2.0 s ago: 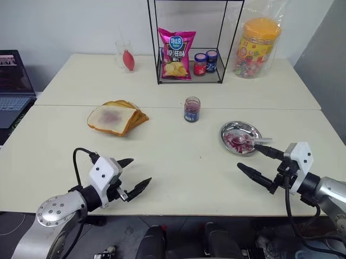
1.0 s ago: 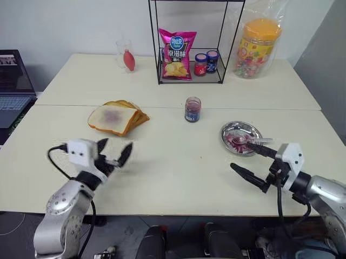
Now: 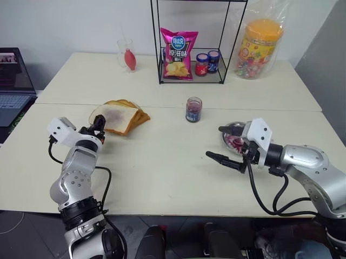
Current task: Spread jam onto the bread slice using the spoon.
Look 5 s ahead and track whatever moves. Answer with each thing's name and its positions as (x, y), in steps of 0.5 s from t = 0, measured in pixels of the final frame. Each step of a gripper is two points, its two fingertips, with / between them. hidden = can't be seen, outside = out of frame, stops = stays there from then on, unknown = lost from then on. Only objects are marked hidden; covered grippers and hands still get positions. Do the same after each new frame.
white bread slice: (114, 119) (115, 117) (115, 117) (115, 118) (119, 117) (119, 117) (121, 115) (120, 115) (120, 115) (121, 115) (124, 116)
left gripper: (101, 127)/(101, 115) (98, 124)/(92, 119) (120, 115)/(121, 109) (103, 115)/(105, 105) (94, 129)/(93, 117) (103, 124)/(100, 113) (103, 121)/(99, 117) (95, 120)/(92, 112) (101, 126)/(99, 114) (103, 124)/(101, 113) (107, 118)/(104, 113)
right gripper: (205, 153)/(218, 128) (205, 153)/(218, 128) (211, 164)/(221, 138) (210, 166)/(219, 138) (206, 161)/(216, 133) (205, 161)/(214, 133) (205, 161)/(214, 133) (205, 162)/(214, 134) (207, 163)/(215, 135) stops

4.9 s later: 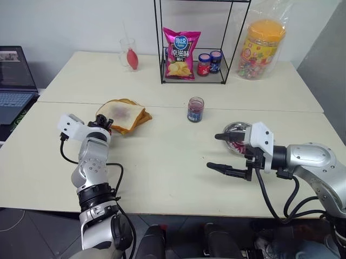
white bread slice: (121, 115) (136, 116) (151, 117) (169, 136) (177, 153) (182, 161) stops
left gripper: (104, 120)/(101, 114) (119, 113)/(118, 108) (134, 106)/(136, 101) (154, 123)/(157, 118) (167, 139)/(170, 135) (176, 144)/(180, 145) (182, 137)/(186, 152) (187, 130)/(192, 158) (199, 139)/(201, 172) (198, 142)/(200, 174) (196, 144)/(198, 175)
right gripper: (207, 165)/(215, 137) (207, 166)/(216, 138) (208, 167)/(217, 140) (212, 176)/(221, 148) (216, 187)/(224, 158) (228, 181)/(238, 157) (252, 154)/(268, 143) (276, 126)/(298, 128) (272, 128)/(288, 140) (264, 127)/(267, 138) (260, 128)/(262, 137)

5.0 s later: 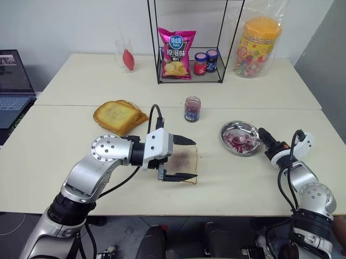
metal spoon: (251, 140) (251, 139) (250, 126) (218, 90) (198, 90) (192, 96) (191, 100) (190, 97) (191, 96) (193, 93) (193, 91)
left gripper: (196, 144)/(198, 175) (195, 142)/(197, 173) (179, 130)/(186, 157) (153, 114)/(168, 134) (148, 111)/(165, 129) (149, 109)/(166, 126) (148, 108)/(165, 125) stops
right gripper: (260, 128)/(262, 137) (264, 130)/(265, 136) (263, 115)/(264, 121) (228, 71)/(229, 79) (199, 73)/(202, 80) (191, 81)/(194, 87) (188, 87)/(192, 93) (190, 84)/(193, 89) (192, 83)/(195, 89) (196, 79)/(198, 84) (196, 76)/(199, 82)

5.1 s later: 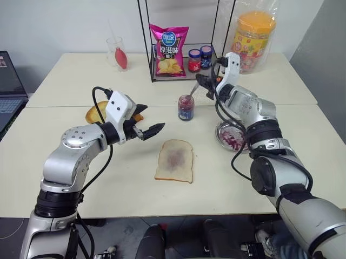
metal spoon: (194, 90) (191, 96) (191, 98) (193, 96) (194, 92) (195, 91) (196, 90) (196, 84) (192, 90) (180, 127) (173, 144)
left gripper: (148, 106)/(165, 124) (148, 106)/(165, 124) (149, 107)/(166, 124) (149, 106)/(167, 124) (150, 105)/(167, 122) (150, 105)/(167, 122) (151, 103)/(167, 120) (151, 103)/(168, 120) (145, 118)/(161, 137) (137, 150)/(150, 172) (139, 162)/(150, 185)
right gripper: (196, 75)/(198, 81) (191, 81)/(194, 88) (190, 86)/(194, 92) (194, 84)/(197, 90) (198, 79)/(200, 86) (201, 77)/(202, 84) (203, 77)/(205, 83) (206, 69)/(207, 75) (200, 74)/(202, 80) (181, 111)/(185, 117) (170, 130)/(175, 135)

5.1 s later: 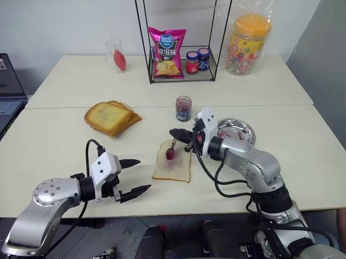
metal spoon: (173, 145) (171, 147) (172, 142) (177, 133) (179, 144) (183, 146) (190, 146) (189, 150) (195, 146) (189, 142) (187, 143)
left gripper: (141, 161)/(151, 185) (145, 160)/(155, 184) (146, 156)/(156, 179) (146, 156)/(156, 180) (143, 157)/(154, 181) (143, 157)/(153, 182) (143, 158)/(153, 181) (144, 156)/(154, 180) (144, 156)/(154, 180) (143, 154)/(154, 178) (143, 153)/(154, 176)
right gripper: (169, 131)/(174, 137) (164, 135)/(169, 139) (164, 133)/(169, 136) (179, 115)/(183, 122) (185, 128)/(188, 135) (189, 131)/(192, 137) (196, 130)/(200, 137) (195, 135)/(199, 141) (203, 129)/(205, 135) (197, 125)/(200, 131) (193, 125)/(197, 131)

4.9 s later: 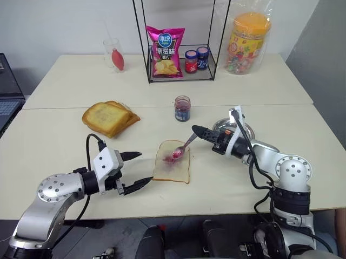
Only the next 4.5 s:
metal spoon: (186, 145) (191, 137) (247, 123) (250, 130) (253, 134) (253, 132) (252, 132) (249, 133) (247, 134) (245, 135)
left gripper: (142, 153)/(154, 177) (147, 150)/(157, 174) (186, 136)/(191, 167) (202, 137)/(206, 167) (210, 136)/(214, 165) (208, 132)/(212, 160) (208, 129)/(213, 157) (191, 129)/(198, 156) (148, 129)/(159, 153) (118, 141)/(131, 164)
right gripper: (192, 127)/(196, 133) (200, 119)/(203, 126) (262, 109)/(264, 117) (261, 115)/(263, 123) (258, 117)/(264, 126) (249, 121)/(267, 123) (250, 121)/(268, 121) (247, 130)/(265, 124) (245, 144)/(261, 129) (249, 163)/(261, 141)

